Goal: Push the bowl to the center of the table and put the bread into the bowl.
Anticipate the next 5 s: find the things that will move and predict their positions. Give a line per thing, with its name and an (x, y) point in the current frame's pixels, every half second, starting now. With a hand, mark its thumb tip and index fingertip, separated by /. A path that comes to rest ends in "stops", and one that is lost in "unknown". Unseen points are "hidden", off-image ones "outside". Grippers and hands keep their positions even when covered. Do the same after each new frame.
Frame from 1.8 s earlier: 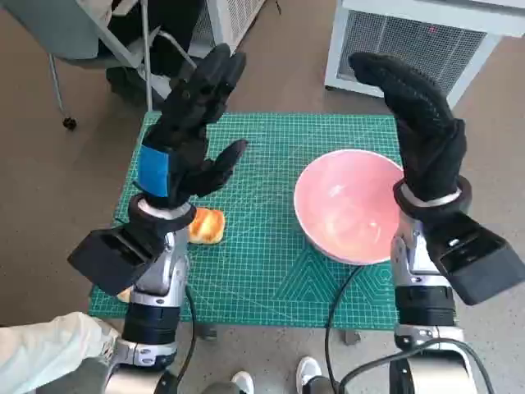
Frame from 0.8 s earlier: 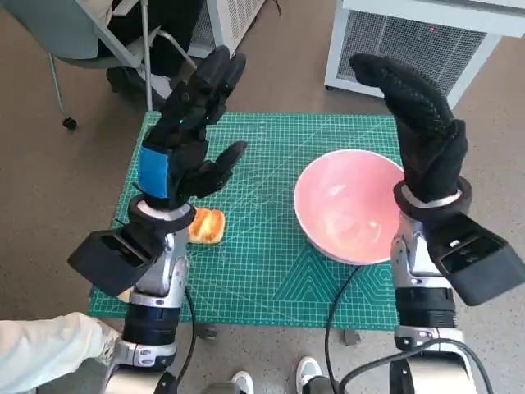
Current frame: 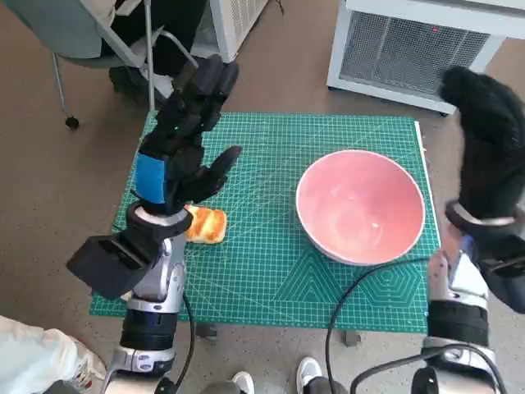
pink bowl: (358, 207) (358, 207) (358, 207) (358, 207) (348, 202) (329, 195) (310, 192) (306, 191) stops
left robot hand: (239, 149)/(235, 65) (236, 149)/(232, 65) (235, 148)/(230, 64) (233, 148)/(229, 63) (229, 150)/(224, 64) (223, 153)/(215, 68) (211, 158)/(201, 77) (189, 171)/(177, 90) (173, 195)/(175, 121) (171, 221)/(188, 155) (183, 236)/(206, 182)
right robot hand: (519, 140)/(447, 76) (523, 167)/(478, 108) (502, 165)/(460, 125) (480, 163)/(442, 142) (460, 155)/(423, 142) (441, 142)/(403, 131) (423, 126)/(384, 117) (423, 109)/(382, 100) (450, 90)/(375, 59) (477, 94)/(367, 38) (489, 119)/(364, 51)

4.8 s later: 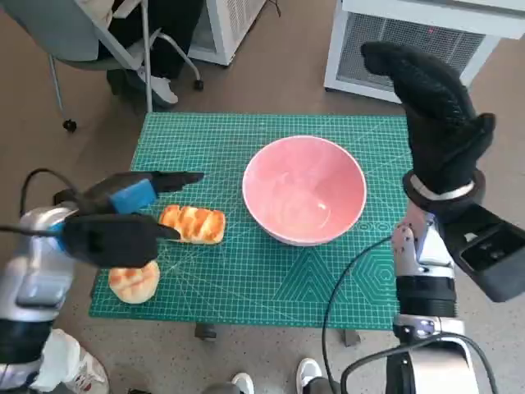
long ridged bread roll: (191, 224) (191, 224) (189, 221) (182, 214) (186, 163) (241, 130) (287, 151) (308, 187) (314, 190) (311, 188) (311, 187)
left robot hand: (179, 236)/(202, 176) (189, 238)/(213, 192) (193, 237)/(218, 200) (189, 232)/(213, 197) (198, 188)/(221, 145) (249, 159)/(280, 111) (278, 169)/(320, 123) (275, 184)/(327, 144) (221, 204)/(274, 153) (141, 245)/(179, 171) (127, 273)/(162, 200)
right robot hand: (490, 117)/(365, 49) (487, 121)/(362, 53) (485, 125)/(361, 57) (484, 127)/(362, 61) (486, 128)/(362, 62) (491, 132)/(364, 63) (498, 137)/(369, 65) (507, 143)/(375, 67) (507, 148)/(375, 71) (505, 155)/(372, 75) (497, 152)/(366, 77)

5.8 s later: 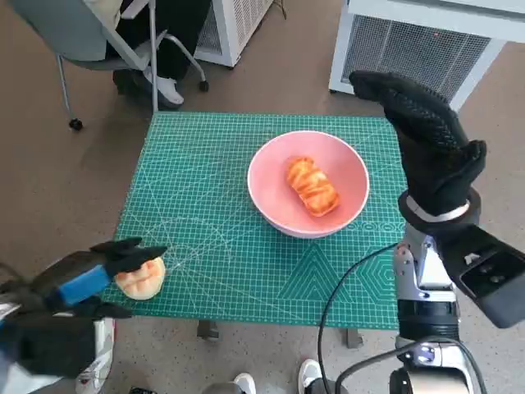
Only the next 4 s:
round bread bun: (135, 277) (138, 273) (151, 251) (177, 205) (203, 159) (245, 160) (291, 173) (287, 188) (284, 202)
left robot hand: (130, 313)/(165, 250) (145, 297)/(170, 256) (164, 270)/(184, 242) (191, 225)/(210, 198) (219, 181)/(236, 155) (250, 181)/(278, 154) (283, 191)/(325, 163) (289, 173)/(308, 108) (295, 154)/(292, 54)
right robot hand: (481, 144)/(354, 77) (484, 143)/(354, 76) (487, 142)/(354, 75) (489, 142)/(357, 75) (490, 141)/(359, 74) (492, 140)/(360, 72) (494, 140)/(361, 70) (496, 137)/(365, 67) (499, 134)/(369, 64)

